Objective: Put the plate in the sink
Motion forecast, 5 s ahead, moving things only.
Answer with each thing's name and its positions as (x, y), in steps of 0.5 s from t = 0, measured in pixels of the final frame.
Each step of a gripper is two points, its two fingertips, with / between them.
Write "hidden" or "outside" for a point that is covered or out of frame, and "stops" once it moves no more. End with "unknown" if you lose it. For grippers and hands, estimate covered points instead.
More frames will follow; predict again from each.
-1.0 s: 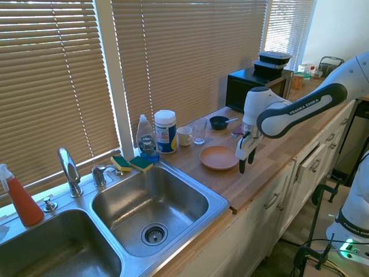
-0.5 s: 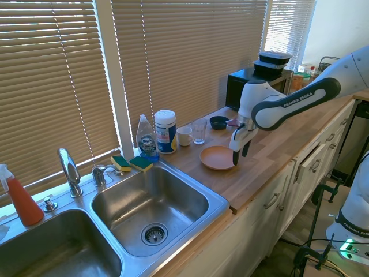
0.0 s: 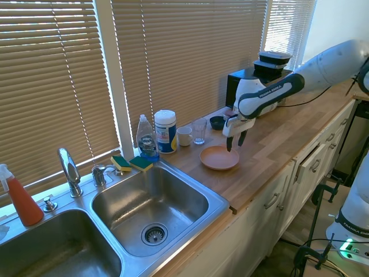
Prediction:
orange plate: (220, 158) (220, 158) (220, 158) (219, 158) (217, 160) (214, 160) (208, 161) (196, 164) (183, 166) (168, 181) (154, 210)
gripper: (238, 148)/(228, 153) (232, 150)/(223, 153) (229, 153)/(220, 155) (226, 154)/(218, 155) (223, 155)/(219, 156) (221, 156)/(220, 156) (219, 155)/(218, 155) (209, 148)/(209, 148) (197, 155)/(197, 155) (175, 172)/(175, 172) (162, 195)/(162, 195)

